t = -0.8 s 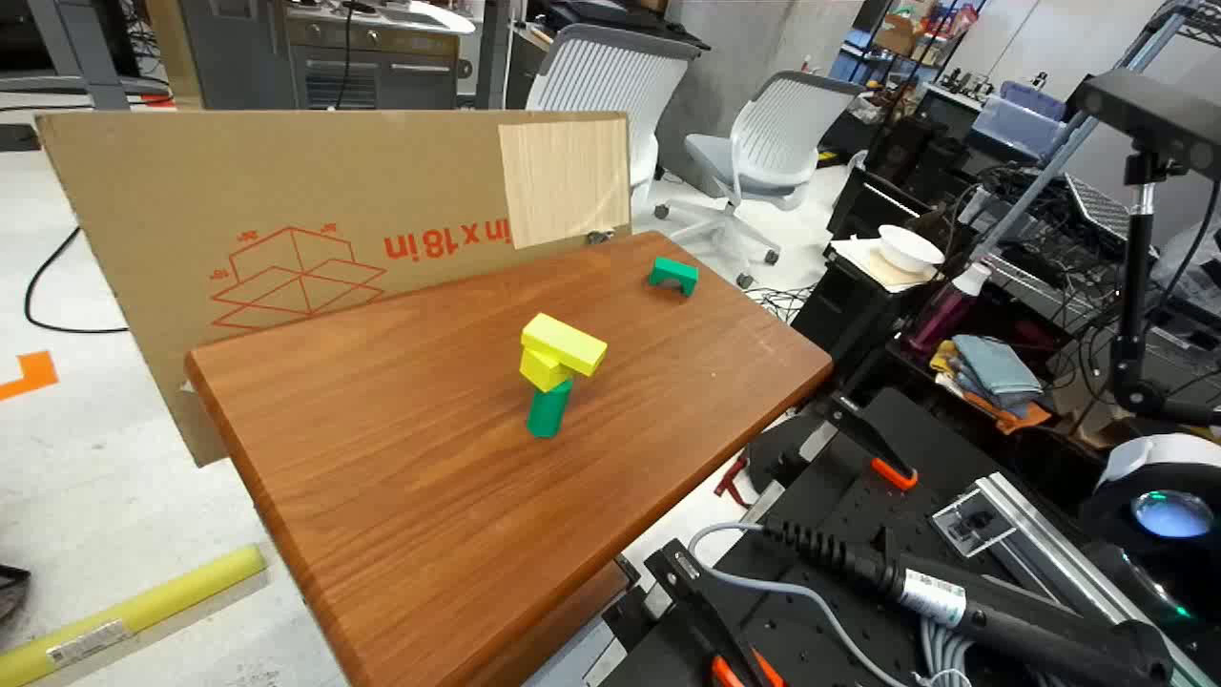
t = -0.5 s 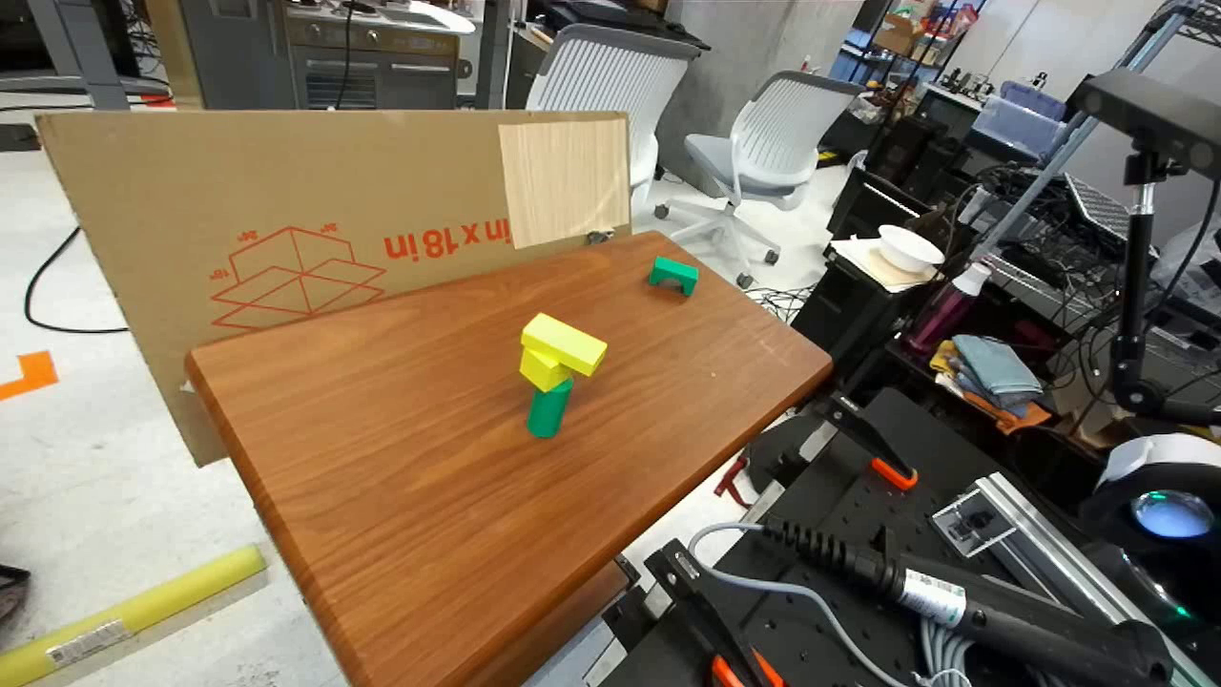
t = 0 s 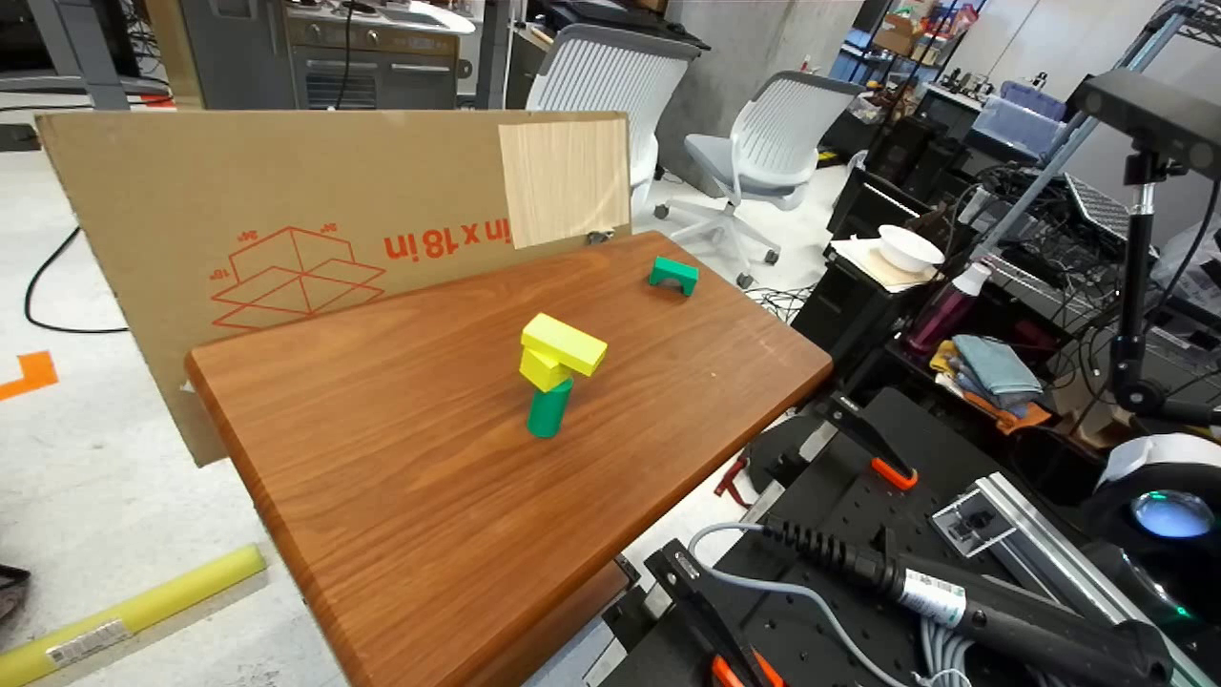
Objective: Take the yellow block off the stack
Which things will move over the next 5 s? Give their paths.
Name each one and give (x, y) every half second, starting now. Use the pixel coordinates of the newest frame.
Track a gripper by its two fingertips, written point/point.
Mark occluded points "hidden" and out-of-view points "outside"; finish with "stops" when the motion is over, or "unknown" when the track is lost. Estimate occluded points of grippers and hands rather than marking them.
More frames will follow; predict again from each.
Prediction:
gripper: outside outside outside (1031, 35)/(1002, 19) (840, 203)/(812, 231) (752, 270)/(735, 313) (689, 332)/(670, 386) (635, 340)/(608, 398) (610, 321)/(576, 377) (600, 310)/(558, 363) (590, 336)/(566, 367)

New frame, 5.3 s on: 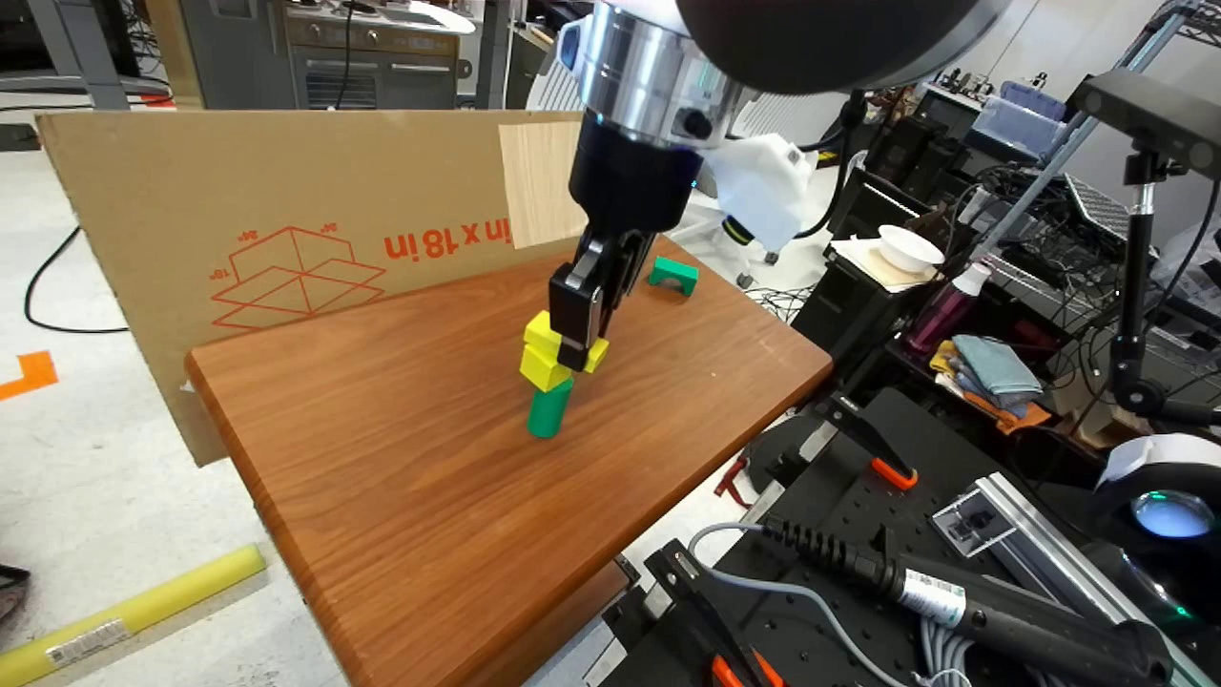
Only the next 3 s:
long yellow rectangular block: (567, 342) (581, 329) (632, 284) (639, 290) (624, 306) (618, 305) (614, 303)
gripper: (587, 343)/(572, 363) (599, 333)/(584, 351) (659, 280)/(647, 291) (656, 296)/(641, 304) (634, 313)/(617, 319) (638, 299)/(605, 310) (686, 267)/(643, 287)

